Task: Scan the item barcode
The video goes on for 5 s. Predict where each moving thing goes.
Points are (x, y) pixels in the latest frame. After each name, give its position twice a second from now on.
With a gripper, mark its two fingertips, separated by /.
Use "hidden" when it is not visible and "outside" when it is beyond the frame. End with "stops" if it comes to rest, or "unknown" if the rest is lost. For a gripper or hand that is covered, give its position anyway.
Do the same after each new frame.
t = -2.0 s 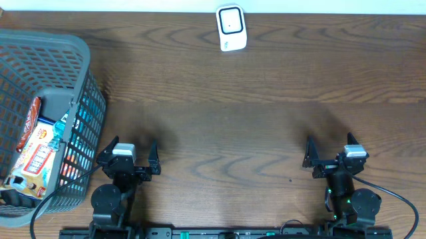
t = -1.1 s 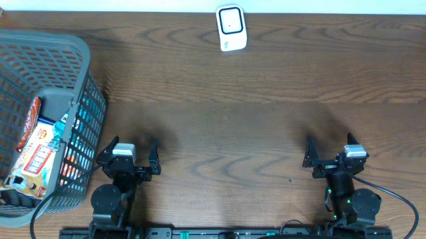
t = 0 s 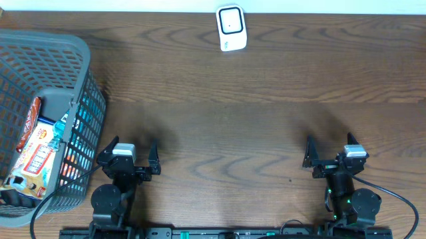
robot's left gripper: (119, 137)/(154, 140) (117, 138)/(153, 140) (118, 138)/(153, 140) (132, 146)/(163, 148) (125, 134)/(159, 137) (121, 134)/(156, 138) (119, 129)/(156, 131) (120, 130)/(157, 131) (119, 122)/(157, 123) (97, 108)/(135, 98) (44, 123)/(79, 98)

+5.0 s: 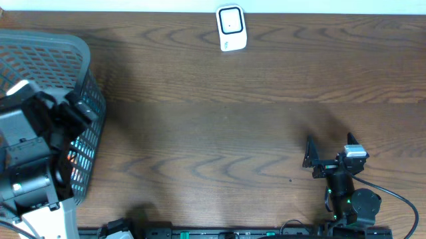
small orange tissue pack: hidden hidden hidden hidden hidden hidden hidden hidden (13, 105) (110, 93) (171, 112)
robot's left gripper: (44, 123)/(79, 98) (27, 134)/(57, 103) (32, 132)/(60, 103) (20, 143)/(41, 109) (52, 170)/(69, 138) (64, 182)/(82, 153) (72, 173)/(74, 169) (28, 138)/(31, 132) (30, 109)/(34, 103) (120, 96)/(126, 94) (171, 113)/(176, 113)

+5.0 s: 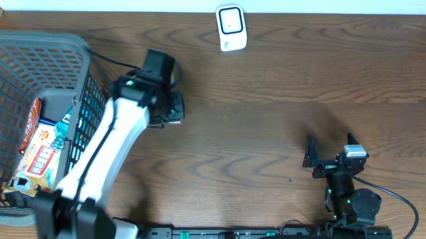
small orange tissue pack: (171, 112) (172, 119) (174, 127) (174, 131) stops
robot's left gripper: (171, 113)/(176, 113) (175, 125)/(180, 124) (162, 131)/(191, 128) (150, 104)/(184, 101) (77, 78)/(128, 70) (8, 101)/(60, 75) outside/(25, 101) (19, 132)/(52, 101) (26, 135)/(55, 104) (37, 147)/(49, 113) (38, 169)/(45, 136)

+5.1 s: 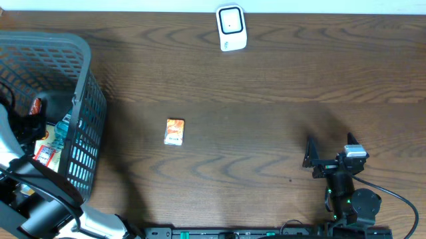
white and yellow snack bag: (37, 161) (37, 162) (38, 166) (38, 168) (39, 163) (39, 164) (38, 164) (34, 160) (23, 128) (43, 90) (124, 82)
blue mouthwash bottle: (68, 125) (67, 126) (70, 127) (76, 127) (77, 127) (77, 127) (77, 127) (77, 127) (77, 127) (75, 125) (75, 124)
robot's left gripper: (35, 171)/(41, 139) (57, 187)/(42, 163) (48, 190)/(47, 189) (33, 170)/(33, 169) outside (31, 167)/(22, 132) (56, 178)/(48, 150) (41, 160)/(41, 159) (16, 139)/(16, 137) (19, 88)/(19, 86) (141, 88)/(143, 89)

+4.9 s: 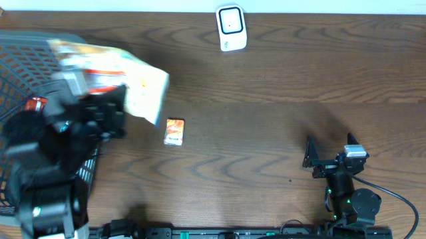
grey plastic basket: (47, 125) (47, 125) (47, 125) (47, 125) (47, 125) (47, 125) (45, 122) (41, 115) (36, 100) (38, 104) (38, 105)
white and yellow snack bag: (112, 79) (202, 104) (205, 120) stops
red wrapped snack bar: (29, 125) (29, 125) (29, 125) (29, 125) (29, 125) (29, 125) (26, 123) (19, 120) (5, 116) (16, 120) (19, 121)
blue mouthwash bottle: (75, 124) (75, 124) (75, 124) (75, 124) (75, 124) (75, 124) hidden hidden hidden (53, 108) (53, 108)
robot's left gripper: (126, 86)/(127, 86) (198, 108)/(200, 108) (199, 126)/(203, 127) (187, 116)/(215, 123) (153, 91)/(192, 101) (34, 133)/(74, 103) (28, 158)/(49, 120) (32, 147)/(46, 110) (42, 136)/(47, 100) (66, 178)/(74, 146) (66, 178)/(74, 147)

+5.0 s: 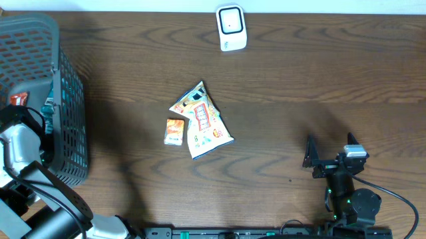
light teal pouch: hidden hidden hidden hidden (30, 116) (44, 75) (162, 68) (202, 86) (209, 102) (215, 102) (234, 109)
robot's left gripper: (66, 178)/(74, 147) (58, 174)/(71, 143) (57, 171)/(72, 142) (66, 155)/(67, 154) (1, 123)/(1, 121) (41, 80)/(42, 78) (154, 72)/(156, 72) (189, 88)/(190, 88) (198, 103)/(200, 103) (205, 102)/(207, 102) (193, 109)/(223, 109)

